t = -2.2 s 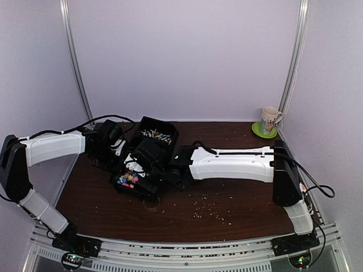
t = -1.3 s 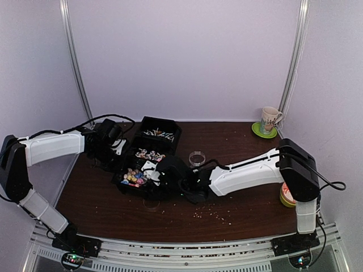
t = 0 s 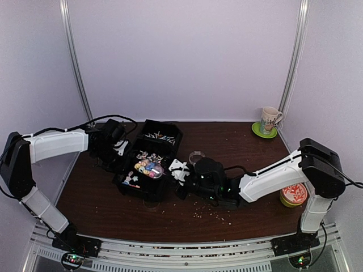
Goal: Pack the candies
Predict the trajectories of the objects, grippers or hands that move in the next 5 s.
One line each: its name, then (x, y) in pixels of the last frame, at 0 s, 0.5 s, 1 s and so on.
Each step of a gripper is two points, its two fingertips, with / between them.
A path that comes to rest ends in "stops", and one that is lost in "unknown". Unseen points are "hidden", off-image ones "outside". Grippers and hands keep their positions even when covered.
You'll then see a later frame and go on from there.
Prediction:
black three-compartment candy bin: (149, 160) (149, 160) (149, 160) (149, 160) (149, 160) (149, 160) (149, 160) (150, 160) (150, 159) (157, 152) (162, 146)
metal scoop: (156, 171) (160, 162) (194, 153) (215, 156) (217, 158) (216, 159) (215, 157) (213, 153) (210, 149) (208, 141) (202, 138)
robot's left gripper: (126, 173)/(128, 173) (126, 172)/(128, 173) (126, 172)/(128, 173) (126, 172)/(128, 173) (126, 172)/(128, 173) (126, 173)/(128, 173) (126, 173)/(128, 173) (126, 173)/(128, 173) (126, 173)/(128, 173) (136, 169)/(137, 169) (148, 171)/(149, 170)
robot's right gripper: (164, 175)/(165, 174) (171, 167)/(171, 166) (205, 156)/(206, 155) (225, 159)/(226, 158) (224, 161)/(224, 160) (222, 160)/(223, 159) (221, 159)/(222, 158) (219, 157)/(220, 156) (218, 160)/(219, 158) (217, 146)/(218, 144) (213, 135)/(214, 134)

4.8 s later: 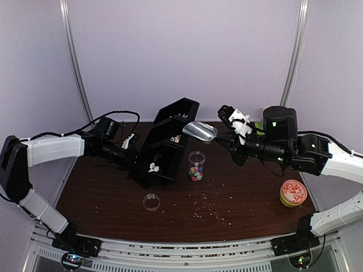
black three-compartment candy bin: (165, 143) (158, 151) (151, 159) (144, 167) (141, 169) (139, 171) (138, 173) (137, 176) (137, 177) (135, 174) (135, 173)
metal scoop: (206, 134) (194, 146) (182, 158) (169, 170) (162, 173) (155, 175) (153, 178) (154, 180) (157, 181) (154, 177) (147, 171)
robot's left gripper: (147, 166)/(148, 166) (139, 179)/(141, 179) (121, 173)/(123, 174) (118, 176)/(120, 177) (119, 177)/(120, 178) (116, 179)/(118, 180) (117, 182)/(119, 183) (114, 184)/(116, 184) (113, 180)/(114, 181) (112, 176)/(114, 177) (111, 175)/(112, 176)
robot's right gripper: (216, 138)/(217, 137) (209, 139)/(210, 138) (183, 155)/(183, 153) (174, 165)/(175, 164) (168, 166)/(168, 165) (162, 169)/(162, 167) (157, 168)/(157, 166) (154, 174)/(154, 173) (160, 174)/(161, 173) (161, 173)/(161, 172) (154, 172)/(154, 171)

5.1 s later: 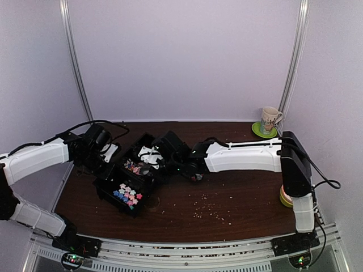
metal scoop: (146, 169) (142, 173) (142, 173) (147, 172) (151, 171) (155, 165) (158, 158) (161, 153) (182, 146) (205, 150) (214, 157)
robot's right gripper: (150, 172)/(151, 171) (146, 177)/(147, 176) (147, 177)/(147, 176) (152, 179)/(153, 178) (157, 176)/(158, 175) (160, 166)/(161, 165) (168, 163)/(169, 162) (168, 157)/(168, 156) (190, 151)/(191, 150) (215, 155)/(216, 154) (222, 161)/(223, 161)

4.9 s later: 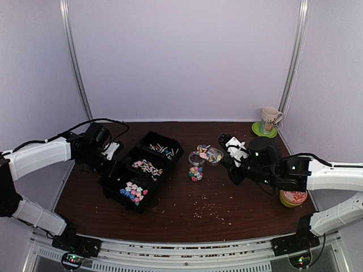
metal scoop: (214, 156) (214, 159) (215, 160) (213, 159) (212, 158) (209, 156) (206, 154) (188, 155) (167, 165) (161, 169) (152, 169)
robot's right gripper: (222, 161)/(223, 160) (221, 162)/(222, 161) (222, 161)/(223, 160) (220, 159)/(221, 158) (219, 156)/(220, 155) (219, 152)/(220, 151) (217, 156)/(218, 155) (192, 154)/(193, 152) (173, 163)/(174, 162) (167, 166)/(167, 165) (158, 167)/(159, 166)

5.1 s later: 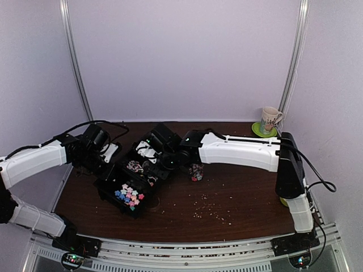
metal scoop: (149, 169) (142, 173) (139, 172) (142, 174) (142, 169) (143, 161) (160, 156) (187, 148) (199, 149) (208, 153) (213, 155)
robot's right gripper: (154, 168)/(155, 167) (146, 174)/(146, 173) (142, 176)/(143, 175) (147, 179)/(148, 178) (149, 173)/(150, 172) (150, 167)/(151, 166) (166, 156)/(167, 155) (196, 151)/(197, 150) (219, 157)/(220, 156) (221, 156)/(222, 155) (219, 154)/(220, 153)

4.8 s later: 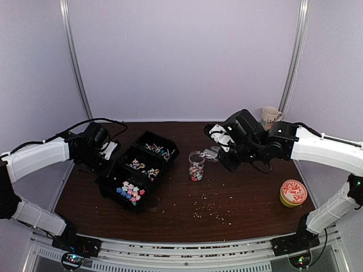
black three-compartment candy bin: (138, 171) (138, 171) (138, 171) (136, 169) (139, 169) (147, 171) stops
metal scoop: (213, 155) (212, 156) (209, 155) (208, 151) (204, 150) (200, 149) (200, 148) (201, 147) (203, 145) stops
robot's left gripper: (113, 174)/(115, 174) (113, 174)/(115, 174) (113, 174)/(115, 174) (110, 173)/(112, 173) (116, 171)/(117, 172) (122, 173)/(123, 174) (119, 171)/(121, 172) (112, 173)/(118, 177) (107, 145)/(121, 152) (121, 147)/(134, 152) (129, 156)/(138, 160)
robot's right gripper: (220, 155)/(221, 154) (219, 155)/(219, 153) (216, 152)/(217, 151) (214, 149)/(215, 148) (210, 150)/(211, 149) (208, 150)/(209, 149) (208, 149)/(209, 148) (210, 148)/(210, 147) (212, 145)/(212, 144) stops

